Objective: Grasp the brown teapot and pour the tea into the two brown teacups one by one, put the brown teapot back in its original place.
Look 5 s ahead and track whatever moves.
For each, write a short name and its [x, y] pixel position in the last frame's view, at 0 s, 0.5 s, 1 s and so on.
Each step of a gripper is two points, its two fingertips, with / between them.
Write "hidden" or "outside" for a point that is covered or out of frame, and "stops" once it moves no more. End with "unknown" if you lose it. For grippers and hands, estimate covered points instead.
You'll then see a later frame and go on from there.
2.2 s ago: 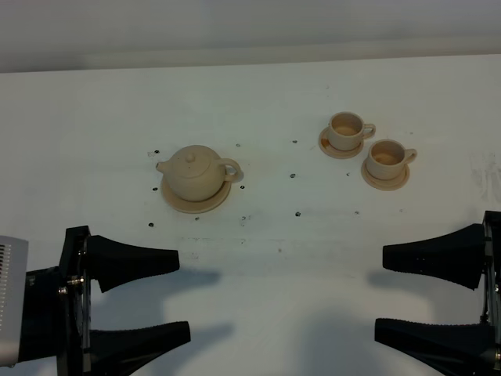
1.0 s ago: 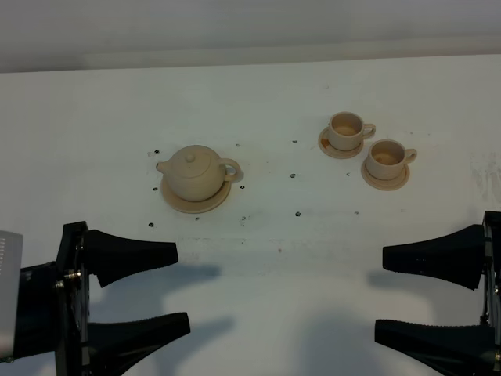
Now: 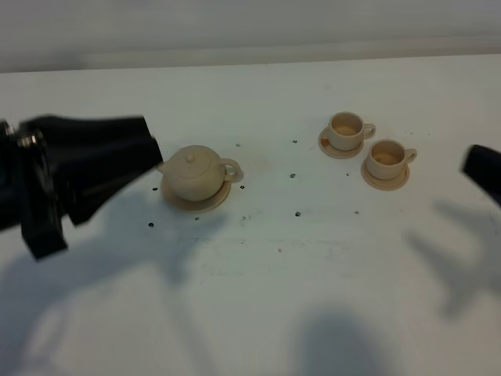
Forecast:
left gripper: [145, 127]/[160, 151] [118, 92]/[139, 110] [91, 67]/[117, 81] [121, 67]/[138, 79] [184, 84]/[186, 95] [220, 89]/[223, 99] [230, 108]/[235, 120] [225, 128]/[233, 139] [219, 149]/[230, 159] [221, 152]/[232, 162] [218, 157]/[231, 167]

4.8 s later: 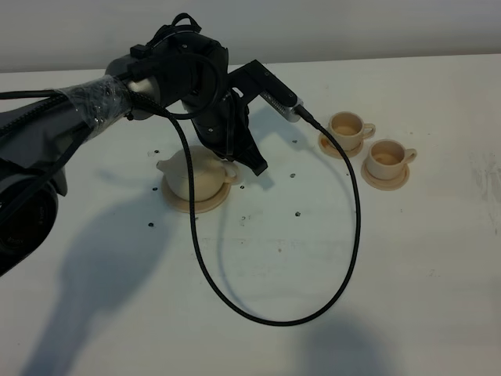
left gripper: [219, 154]/[231, 164] [214, 163]/[230, 173] [215, 166]/[231, 176] [225, 166]/[241, 177] [220, 172]/[237, 185] [226, 167]/[241, 179] [221, 171]/[238, 184] [215, 179]/[232, 192] [203, 190]/[222, 204] [197, 192]/[216, 205] [191, 193]/[211, 205]

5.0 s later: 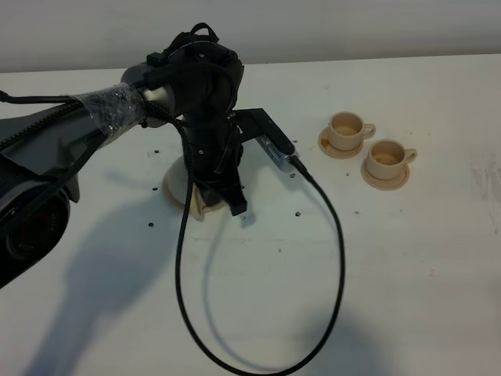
left gripper: [190, 193]/[211, 205] [187, 157]/[214, 174] [184, 145]/[216, 161] [178, 171]/[218, 177] [172, 185]/[212, 192] [165, 199]/[205, 207] [164, 207]/[203, 214] [167, 207]/[205, 213] [170, 207]/[207, 213] [172, 207]/[208, 212] [175, 207]/[206, 211]

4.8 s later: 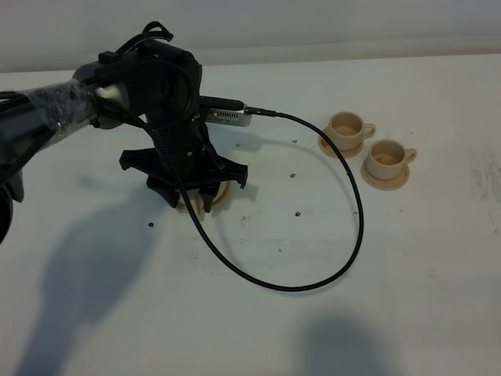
brown teapot: [198, 178] [198, 178] [198, 178] [198, 178] [199, 177] [200, 175] [201, 175] [203, 174] [204, 166] [202, 156] [205, 153]
left gripper: [174, 207]/[207, 211] [178, 208]/[205, 211] [179, 208]/[206, 211] [181, 208]/[207, 211] [183, 205]/[201, 208] [185, 203]/[197, 205] [186, 203]/[198, 205] [189, 202]/[201, 204] [188, 193]/[199, 195] [180, 181]/[192, 184] [173, 172]/[182, 177]

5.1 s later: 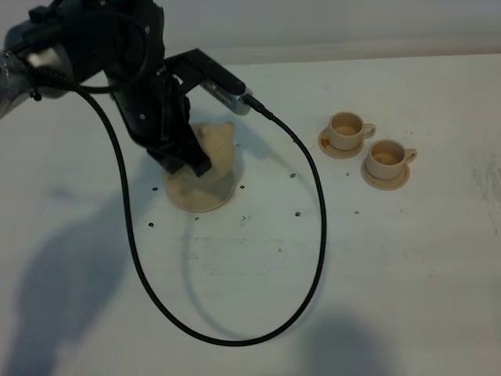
brown teapot: [205, 152] [223, 91] [261, 97] [303, 96] [340, 94] [355, 90] [353, 92] [353, 110] [349, 106] [355, 109] [350, 110]
left gripper: [171, 171]/[181, 175] [178, 106]/[186, 112] [220, 110]/[228, 116] [264, 109]/[272, 115] [301, 109]/[308, 115] [318, 106]/[325, 113] [317, 106]/[323, 113] [318, 121]/[323, 128] [314, 117]/[320, 124] [319, 117]/[324, 124] [315, 115]/[319, 123]

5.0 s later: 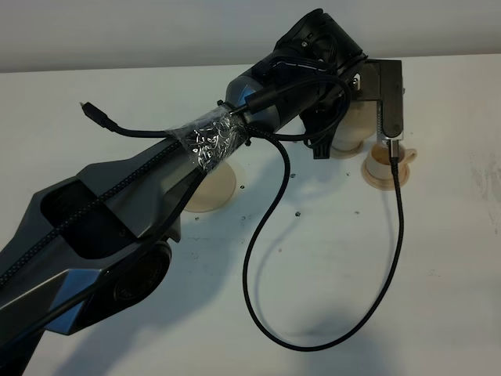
brown teapot: [349, 110] [346, 123] [346, 122] [351, 122] [351, 122] [350, 124] [354, 124] [353, 123] [353, 121] hidden hidden
left gripper: [314, 115]/[318, 123] [311, 124]/[315, 132] [311, 122]/[314, 130] [316, 119]/[319, 127] [317, 118]/[318, 126] [317, 117]/[318, 125] [323, 114]/[323, 122] [323, 112]/[323, 120] [326, 109]/[323, 117] stops

